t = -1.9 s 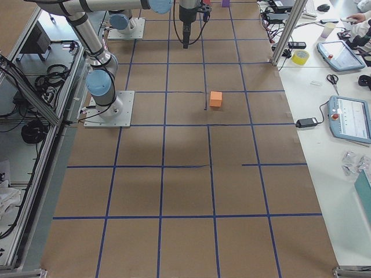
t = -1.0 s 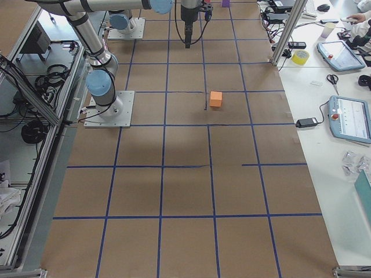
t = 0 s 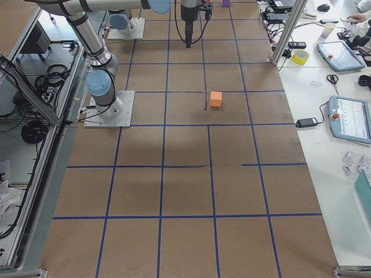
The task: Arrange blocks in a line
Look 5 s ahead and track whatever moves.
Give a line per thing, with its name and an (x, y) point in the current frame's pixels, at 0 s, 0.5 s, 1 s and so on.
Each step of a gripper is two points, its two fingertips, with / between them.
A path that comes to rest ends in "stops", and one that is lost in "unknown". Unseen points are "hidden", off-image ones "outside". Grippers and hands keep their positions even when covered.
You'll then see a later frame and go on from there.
orange block: (216, 99) (216, 99) (216, 99) (216, 99) (216, 99) (216, 99) (216, 98) (217, 96) (219, 75) (222, 55) (218, 51)
robot's right gripper: (189, 37)/(188, 48) (193, 41)/(193, 52) (206, 58)/(205, 69) (215, 76)/(214, 88) (216, 86)/(215, 98) (217, 92)/(216, 103) (215, 96)/(214, 107) (217, 97)/(216, 104) (222, 77)/(221, 84) (222, 57)/(222, 64) (217, 53)/(217, 59)

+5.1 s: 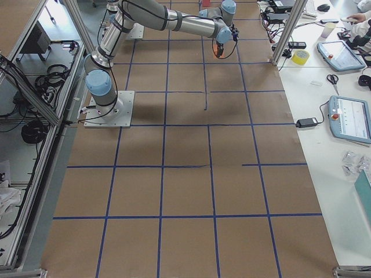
robot's left gripper: outside outside outside outside (206, 6)/(206, 12) (209, 21)/(209, 28) (218, 28)/(220, 35) (220, 39)/(222, 47) (216, 46)/(217, 55) (215, 49)/(216, 58) (215, 53)/(216, 57)
robot's right gripper: (216, 53)/(216, 59) (215, 52)/(216, 60) (217, 45)/(217, 54) (216, 40)/(216, 50) (208, 44)/(210, 55) (200, 48)/(202, 59) (199, 42)/(200, 53) (198, 37)/(199, 49) (195, 37)/(196, 49) (192, 39)/(193, 50) (189, 40)/(190, 51)

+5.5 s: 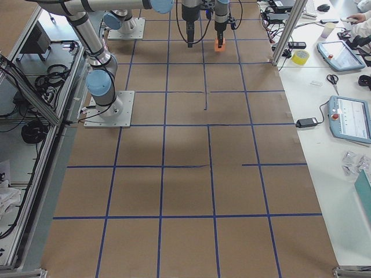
orange block: (220, 45) (223, 22) hidden hidden hidden hidden (216, 1) stops
robot's left gripper: (219, 43)/(220, 48) (222, 19)/(223, 23) outside/(218, 2) outside outside outside outside/(215, 2) (214, 2)/(215, 5) stops

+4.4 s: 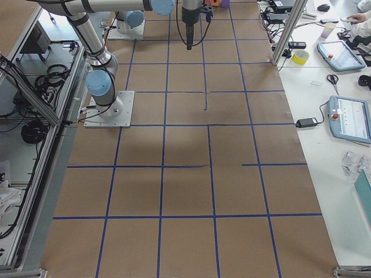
robot's left gripper: (214, 2)/(215, 5) (214, 3)/(215, 6) (214, 3)/(215, 6) (214, 4)/(215, 7) (213, 3)/(214, 8) outside/(214, 2) outside outside outside outside outside

